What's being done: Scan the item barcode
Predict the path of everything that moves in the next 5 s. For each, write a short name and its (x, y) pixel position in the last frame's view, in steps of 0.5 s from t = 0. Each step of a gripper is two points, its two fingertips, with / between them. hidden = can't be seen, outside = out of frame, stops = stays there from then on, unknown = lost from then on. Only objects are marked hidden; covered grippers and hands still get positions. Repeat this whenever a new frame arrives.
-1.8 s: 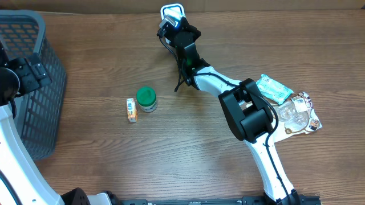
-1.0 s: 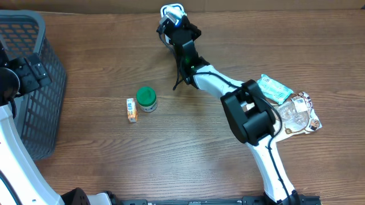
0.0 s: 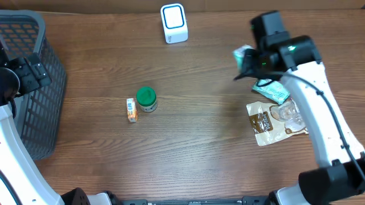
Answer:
small teal tissue packet: (243, 56) (258, 82) (268, 97) stops
jar with green lid: (147, 99) (147, 99) (147, 99) (147, 99) (147, 99) (147, 99) (147, 99) (147, 99) (147, 99) (153, 99) (164, 100)
robot's right gripper: (255, 71)/(255, 71) (271, 96)/(277, 100) (255, 84)/(268, 91) (177, 87)/(192, 86) (145, 100)/(168, 94) (143, 94)/(166, 82) (139, 85)/(161, 67) (136, 108)/(151, 86) (136, 103)/(148, 87) (144, 94)/(158, 86) (158, 96)/(174, 93)

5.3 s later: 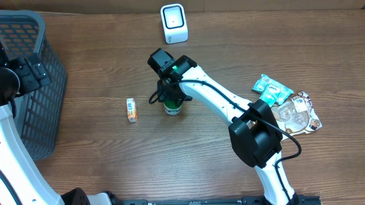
jar with green lid: (173, 102) (176, 104) (176, 104) (176, 104) (176, 104) (176, 104) (176, 104) (177, 105) (179, 106) (181, 102) (197, 73)
robot's right gripper: (166, 98)/(183, 97) (167, 99)/(189, 100) (164, 91)/(191, 94) (168, 90)/(191, 97) (169, 93)/(192, 101) (168, 95)/(191, 101) (169, 98)/(190, 104) (171, 101)/(190, 107) (173, 104)/(190, 107) (173, 99)/(189, 102) (197, 61)/(206, 72)

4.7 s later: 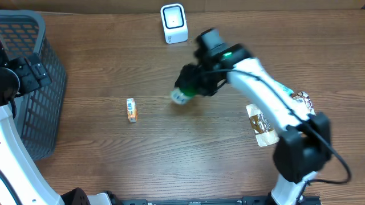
jar with green lid: (184, 92) (205, 61) (210, 57) (198, 43) (186, 29) hidden hidden hidden hidden hidden hidden
robot's right gripper: (180, 82)/(195, 88) (206, 52)/(211, 65) (213, 48)/(215, 61) (194, 66)/(207, 71) (184, 60)/(202, 57) (172, 4)/outside (161, 8)/outside (163, 5)/outside (167, 15)/(182, 7) (164, 24)/(178, 15) (170, 30)/(189, 23)

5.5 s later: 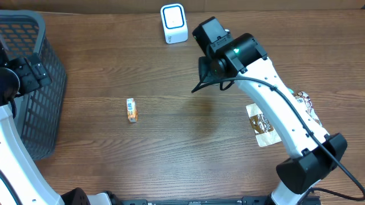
jar with green lid: hidden (240, 81) (245, 89) stops
robot's right gripper: (208, 74)/(227, 72) (232, 79)/(250, 81) (238, 86)/(255, 90) (240, 87)/(256, 91) (238, 66)/(266, 73) (193, 53)/(218, 60) (134, 93)/(155, 93) (125, 112)/(142, 110) (133, 113)/(143, 111) (153, 108)/(157, 106) (176, 99)/(184, 95)

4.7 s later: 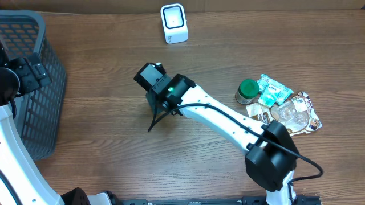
small orange tissue packet: hidden hidden hidden hidden (183, 104) (181, 105) (173, 109) (172, 110) (171, 109) (171, 109) (176, 105)
robot's right gripper: (164, 97)/(167, 95) (176, 106)/(188, 99) (169, 113)/(181, 105) (153, 125)/(164, 117) (193, 82)/(193, 82) (187, 98)/(187, 98) (173, 114)/(174, 113) (176, 108)/(185, 106) (176, 114)/(182, 113) (177, 116)/(178, 116) (180, 109)/(180, 109)

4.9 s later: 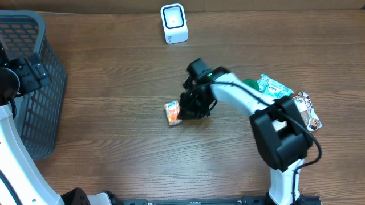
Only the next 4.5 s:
small orange tissue packet: (173, 113) (185, 72) (196, 63) (189, 72) (186, 82) hidden hidden hidden hidden hidden
robot's right gripper: (180, 116)/(180, 116) (194, 81)/(194, 81) (204, 74)/(204, 74) (190, 90)/(190, 90) (195, 87)/(195, 87) (196, 1)/(196, 1) (181, 10)/(181, 10) (180, 19)/(180, 19) (183, 21)/(183, 21) (191, 21)/(191, 21)

